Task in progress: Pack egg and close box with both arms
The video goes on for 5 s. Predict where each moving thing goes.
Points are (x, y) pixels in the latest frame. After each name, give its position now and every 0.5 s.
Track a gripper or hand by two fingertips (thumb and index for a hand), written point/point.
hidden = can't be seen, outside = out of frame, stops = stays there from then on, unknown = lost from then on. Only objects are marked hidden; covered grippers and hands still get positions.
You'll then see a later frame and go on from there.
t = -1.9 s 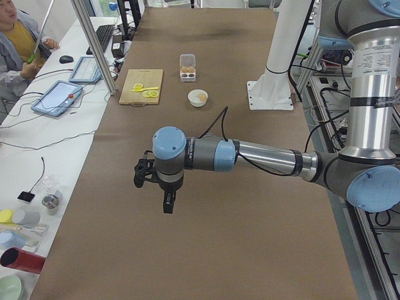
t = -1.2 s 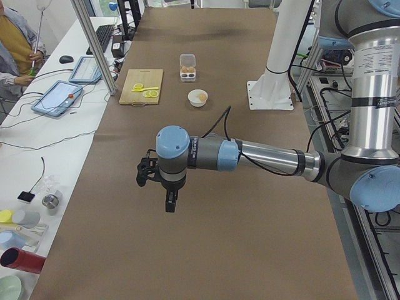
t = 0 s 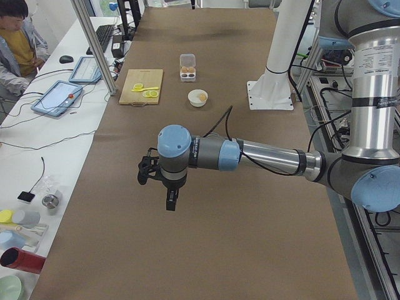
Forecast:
reacher stick with green handle: (36, 51) (33, 49) (30, 46) (29, 44) (30, 43) (31, 43) (40, 47) stops
hand on the right: (36, 60)/(33, 64) (32, 59)/(28, 63) (28, 58)/(24, 62) (27, 58)/(23, 62) (27, 58)/(23, 61) (28, 58)/(24, 62) (36, 70)/(34, 73) stops
robot's left gripper: (172, 206)/(176, 184) (170, 204)/(175, 182) (160, 171)/(171, 154) (165, 131)/(177, 118) (178, 109)/(189, 100) (185, 101)/(195, 94) (193, 99)/(202, 93) (198, 99)/(207, 93) stops

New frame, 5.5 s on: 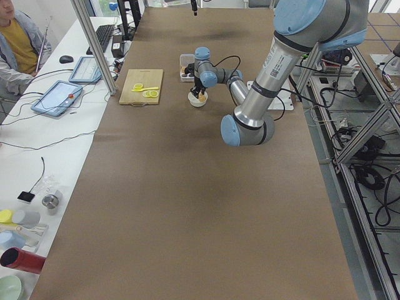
brown egg: (202, 97) (203, 97) (204, 97) (202, 94) (197, 88) (192, 75) (186, 61) (187, 63) (188, 66) stops
hand on the left: outside outside (41, 61)/(45, 62) (33, 50)/(36, 50) (18, 31)/(19, 26) (17, 27)/(18, 22) (17, 26)/(19, 20) (17, 25)/(20, 20) (18, 25)/(21, 21) (21, 27)/(25, 24) (26, 32)/(31, 29)
robot's left gripper: (197, 98)/(202, 95) (199, 99)/(204, 95) (200, 100)/(205, 96) (200, 100)/(204, 96) (192, 90)/(197, 86) (185, 75)/(190, 72) (185, 63)/(190, 61) (185, 64)/(190, 62) (186, 69)/(191, 67) stops

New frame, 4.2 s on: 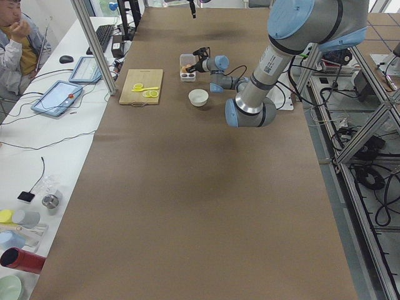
hand on the left: (18, 25)/(22, 21) (23, 29)/(28, 26) (28, 34)/(34, 31) (28, 36)/(33, 34) (23, 36)/(26, 33) (24, 41)/(27, 39) (29, 48)/(33, 49) (34, 56)/(37, 59) (33, 67)/(36, 69) (33, 76)/(36, 78) (33, 76)/(36, 78)
robot's left gripper: (187, 71)/(192, 69) (187, 71)/(192, 69) (187, 68)/(192, 66) (187, 67)/(192, 65) (185, 68)/(194, 63) (184, 66)/(193, 60) (173, 71)/(180, 62) (162, 89)/(166, 76) (150, 110)/(153, 97) (135, 138)/(143, 126) (131, 157)/(139, 142)
robot's right gripper: (197, 20)/(195, 17) (197, 20)/(195, 17) (196, 20)/(195, 17) (196, 20)/(195, 17) (196, 20)/(195, 17) (196, 20)/(195, 17) (194, 19)/(193, 16) (187, 20)/(187, 16) (184, 25)/(183, 20) (186, 37)/(185, 31) (189, 50)/(189, 48)

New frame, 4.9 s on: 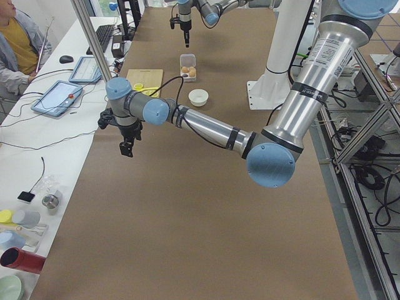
hand on the left: (33, 76)/(36, 78) (33, 76)/(36, 78) (33, 76)/(36, 78) (33, 76)/(36, 78) (33, 76)/(36, 78) outside outside outside (33, 76)/(35, 78) (29, 82)/(31, 84) (24, 88)/(26, 91)
robot's left gripper: (131, 154)/(139, 139) (133, 168)/(141, 151) (133, 174)/(141, 156) (132, 175)/(139, 158) (134, 179)/(140, 160) (139, 187)/(144, 167) (140, 198)/(148, 177) (161, 221)/(168, 199) (165, 217)/(172, 196) (168, 216)/(174, 194) (165, 219)/(171, 196)
robot's right gripper: (189, 48)/(189, 45) (189, 58)/(189, 58) (186, 66)/(186, 66) (180, 63)/(180, 63) (175, 42)/(175, 42) (178, 21)/(178, 21) (188, 12)/(188, 12) (194, 13)/(194, 13) (194, 13)/(194, 11) (195, 13)/(195, 8) (195, 13)/(195, 7)

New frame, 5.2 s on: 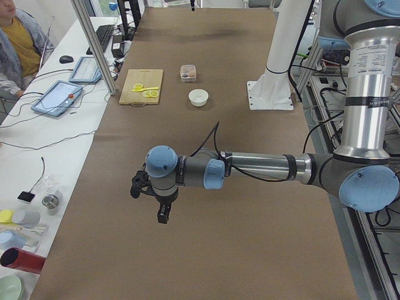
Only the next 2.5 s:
reacher stick with green handle: (44, 49) (45, 51) (42, 47) (36, 40) (35, 36) (38, 36)
hand on the left: (22, 91)/(24, 93) outside outside outside (32, 72)/(36, 75) (34, 74)/(36, 77)

